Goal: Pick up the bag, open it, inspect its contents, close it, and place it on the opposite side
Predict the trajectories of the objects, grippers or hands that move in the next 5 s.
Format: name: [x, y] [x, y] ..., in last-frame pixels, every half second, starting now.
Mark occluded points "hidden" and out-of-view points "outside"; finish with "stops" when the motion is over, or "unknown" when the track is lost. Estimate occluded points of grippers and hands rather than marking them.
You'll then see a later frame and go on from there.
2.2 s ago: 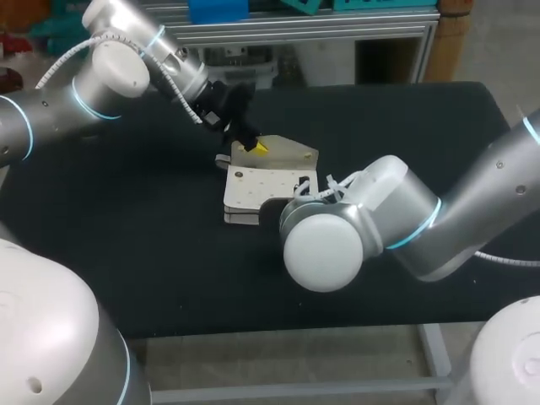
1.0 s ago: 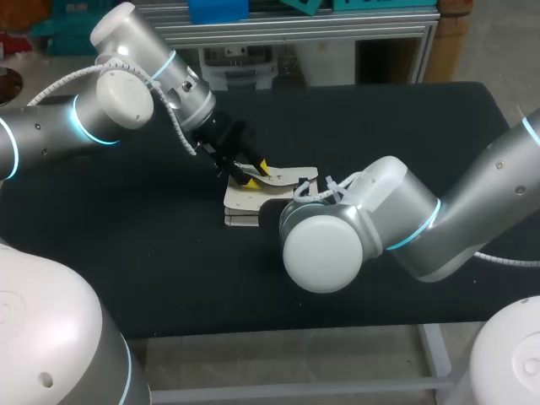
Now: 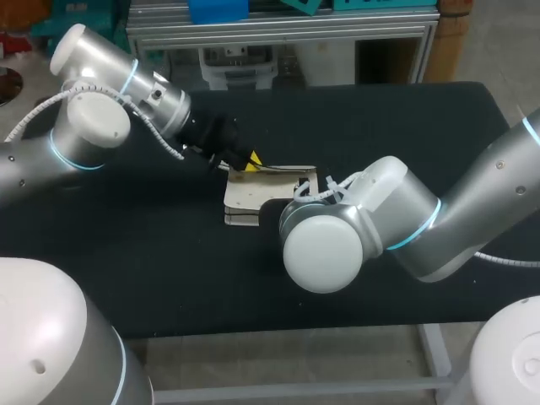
robot's left gripper: [255, 165] [252, 181] [251, 177] [251, 183] [252, 189] [253, 183] [248, 174] [243, 150] [242, 149] [223, 146] [213, 148]
robot's right gripper: [301, 206] [300, 206] [300, 206] [300, 206] [300, 206] [300, 206] [301, 206] [298, 204] [295, 202] [308, 193] [336, 179]

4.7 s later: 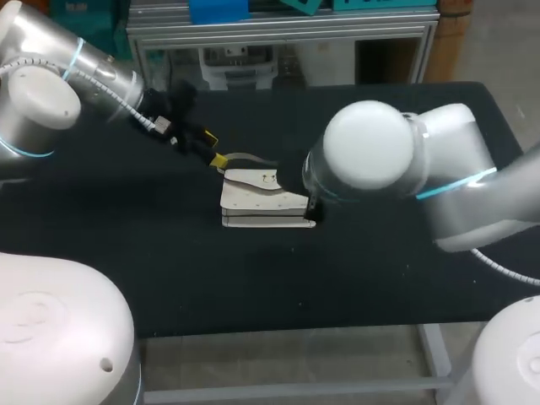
robot's left gripper: [216, 149] [216, 148] [228, 143] [225, 147] [223, 148] [223, 156] [224, 163] [224, 168] [227, 170] [227, 173] [229, 178]
robot's right gripper: [316, 187] [334, 175] [330, 171] [339, 164] [344, 162] [354, 164] [341, 171] [327, 172] [312, 173] [307, 174] [307, 174]

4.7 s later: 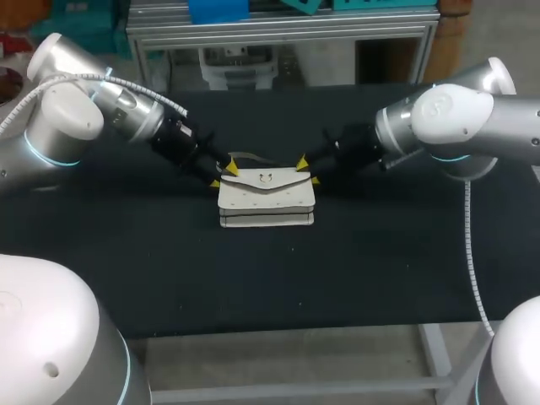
robot's left gripper: [228, 176] [230, 181] [232, 182] [231, 184] [233, 183] [226, 186] [232, 189] [233, 184] [228, 183] [231, 184] [233, 183]

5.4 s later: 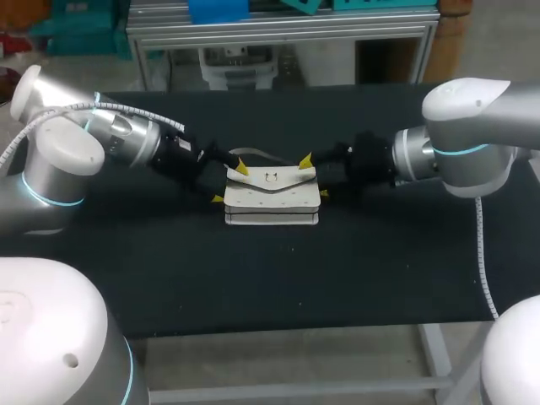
white handbag: [272, 194] [274, 194] [277, 193] [264, 186] [254, 182] [245, 178] [235, 174] [220, 169] [186, 157] [161, 151] [148, 145]
robot's left gripper: [232, 183] [231, 188] [234, 192] [225, 183] [211, 177] [211, 177] [211, 177] [180, 163] [147, 154] [117, 146] [115, 142]
robot's right gripper: [312, 179] [330, 175] [341, 176] [354, 175] [366, 171] [366, 170] [367, 169] [407, 156] [431, 139] stops

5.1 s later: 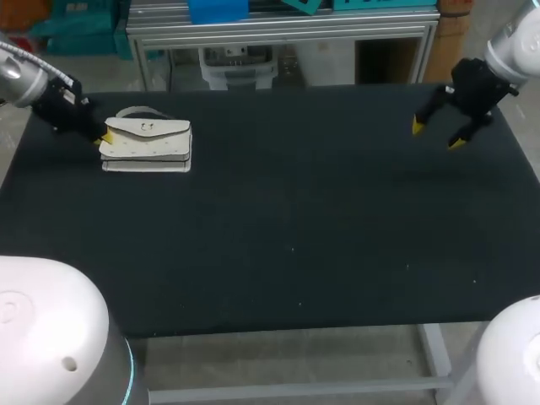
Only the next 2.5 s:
white handbag: [146, 143] [106, 136] [98, 130] stops
robot's left gripper: [106, 139] [65, 132] [56, 127] [48, 121] [64, 121] [79, 111]
robot's right gripper: [436, 136] [447, 133] [447, 129] [446, 127] [452, 122] [467, 112]

